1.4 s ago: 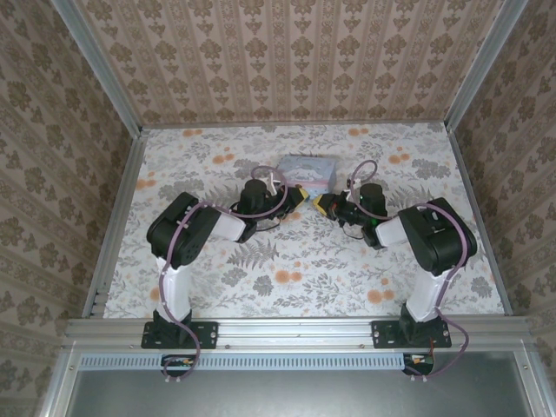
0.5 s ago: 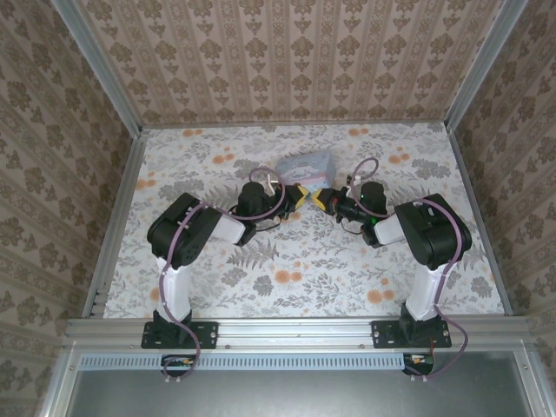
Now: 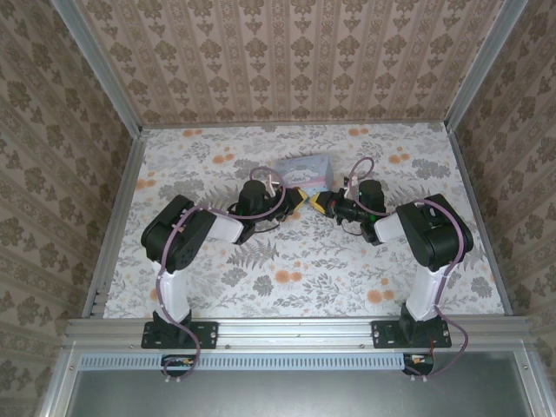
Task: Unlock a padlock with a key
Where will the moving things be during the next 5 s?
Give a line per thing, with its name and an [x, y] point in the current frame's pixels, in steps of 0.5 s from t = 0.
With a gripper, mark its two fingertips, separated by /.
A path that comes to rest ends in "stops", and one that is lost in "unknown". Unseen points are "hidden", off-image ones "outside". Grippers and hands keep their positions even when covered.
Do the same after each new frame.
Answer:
light blue tin box: [304, 175] [306, 181] [308, 186] [309, 191] [310, 192] [311, 192] [310, 191] [309, 190] [308, 189] [305, 184] [303, 180]
small teal padlock: [307, 198] [306, 204] [306, 209] [306, 215] hidden hidden hidden hidden hidden [310, 209] [310, 207]
robot's left gripper: [308, 197]/[308, 196] [308, 202]/[309, 201] [306, 213]/[307, 212] [307, 214]/[308, 213] [308, 215]/[309, 214] [308, 214]/[309, 214] [308, 213]/[309, 212] [308, 211]/[309, 210] [306, 213]/[308, 212] [302, 220]/[312, 213] [291, 205]/[301, 197]
robot's right gripper: [310, 196]/[310, 196] [310, 198]/[315, 209] [318, 204]/[326, 211] [306, 230]/[319, 226] [307, 233]/[319, 227] [304, 222]/[311, 218] [305, 219]/[306, 218] [303, 219]/[313, 218] [305, 214]/[315, 216] [310, 196]/[319, 200] [314, 198]/[322, 201]

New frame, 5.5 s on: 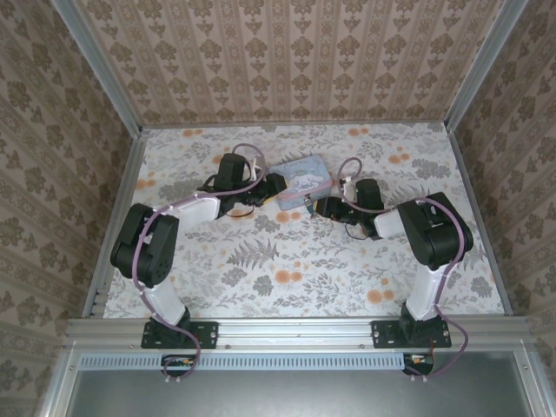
small teal padlock: [309, 208] [308, 208] [306, 208] [306, 209] [311, 207] [315, 204] [325, 198] [331, 198] [314, 225] [302, 249] [303, 251]
small metal key: [313, 215] [309, 216] [305, 216] [303, 216] [307, 214] [311, 212] [320, 204] [326, 205] [311, 234] [298, 259] [298, 262]
robot's left gripper: [278, 192]/[289, 183] [278, 192]/[289, 183] [279, 192]/[289, 183] [277, 192]/[287, 183] [275, 183]/[292, 180] [278, 189]/[296, 192] [282, 187]/[300, 190] [282, 186]/[301, 190] [281, 180]/[304, 182] [252, 179]/[281, 177] [227, 187]/[255, 182]
robot's right gripper: [312, 203]/[318, 204] [307, 206]/[312, 207] [307, 207]/[308, 208] [308, 207]/[308, 207] [313, 207]/[314, 207] [318, 204]/[318, 205] [324, 196]/[325, 196] [333, 194]/[333, 194] [314, 223]/[314, 223] [304, 250]/[304, 250] [306, 236]/[322, 244]

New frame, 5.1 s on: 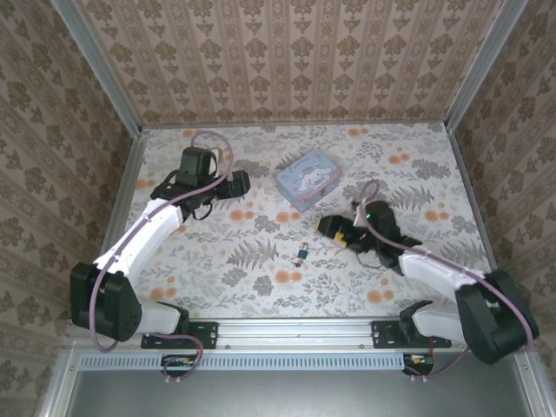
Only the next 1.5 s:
robot's left gripper: [216, 184]/[245, 177] [170, 187]/[201, 181] [157, 203]/[187, 196] [169, 195]/[198, 193]
robot's right gripper: [316, 222]/[334, 231] [382, 171]/[412, 179] [387, 186]/[418, 192] [372, 189]/[402, 189]

